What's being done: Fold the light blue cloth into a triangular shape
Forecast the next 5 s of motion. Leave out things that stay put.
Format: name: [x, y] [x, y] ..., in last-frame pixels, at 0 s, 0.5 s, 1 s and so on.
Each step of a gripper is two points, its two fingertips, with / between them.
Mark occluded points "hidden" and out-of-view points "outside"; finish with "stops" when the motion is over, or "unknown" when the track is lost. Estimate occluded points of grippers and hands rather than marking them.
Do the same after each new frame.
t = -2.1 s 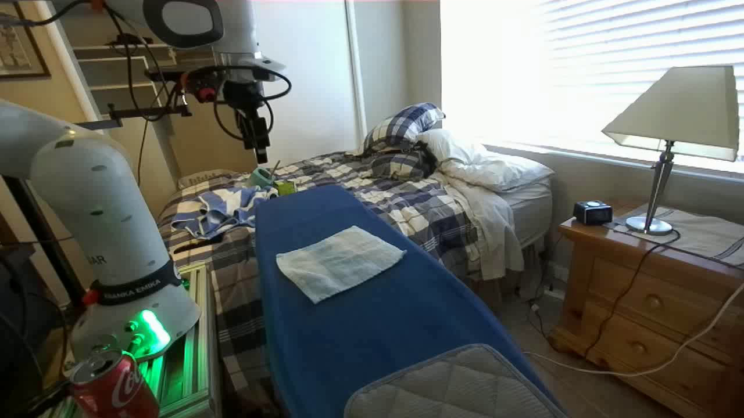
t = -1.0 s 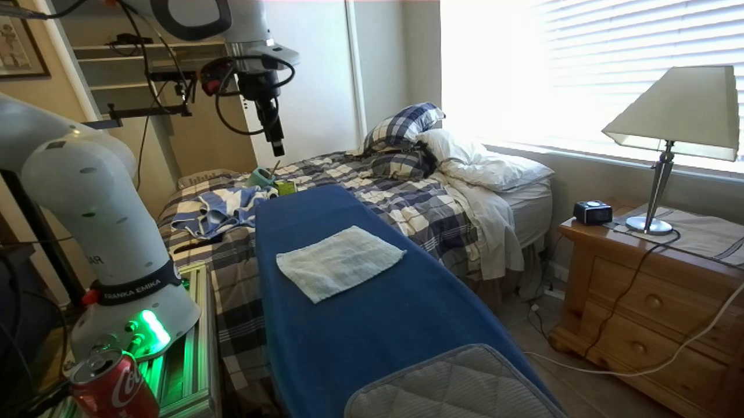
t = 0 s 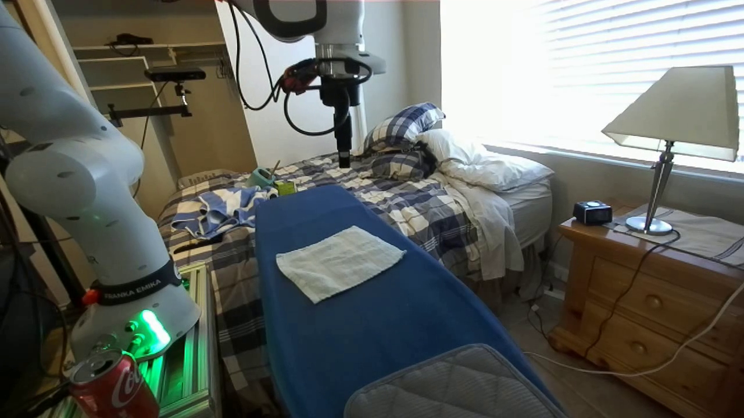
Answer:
gripper: [344, 167]/[343, 154] [346, 173]/[343, 161] [394, 186]/[374, 185] [415, 203]/[388, 200] [413, 220]/[383, 215] [412, 241]/[381, 232] [417, 242]/[386, 232] [416, 242]/[385, 233] [417, 242]/[385, 233] [418, 245]/[385, 237] [409, 250]/[392, 246]

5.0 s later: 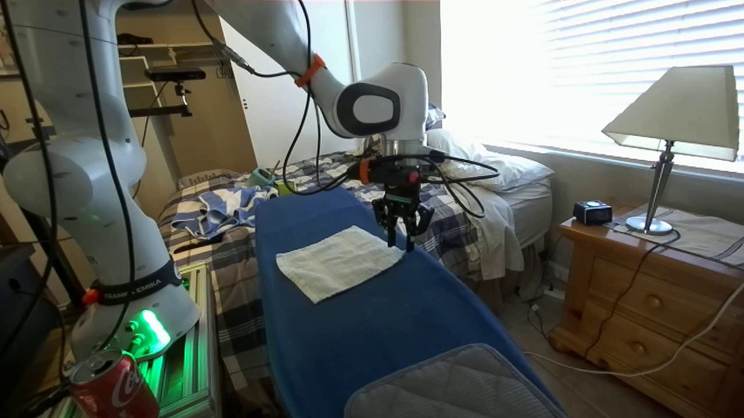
light blue cloth: [338, 262] [338, 262] [337, 262] [336, 261] [331, 261] [325, 261] [321, 261] [318, 261] stops
gripper: [409, 250]/[392, 246] [406, 253]/[390, 248] [396, 254]/[395, 253] [382, 245]/[381, 245] [353, 237]/[351, 237] [329, 240]/[327, 240] [311, 242]/[309, 241] [298, 243]/[296, 243] [292, 244]/[291, 244] [290, 244]/[288, 243] [289, 247]/[281, 245]

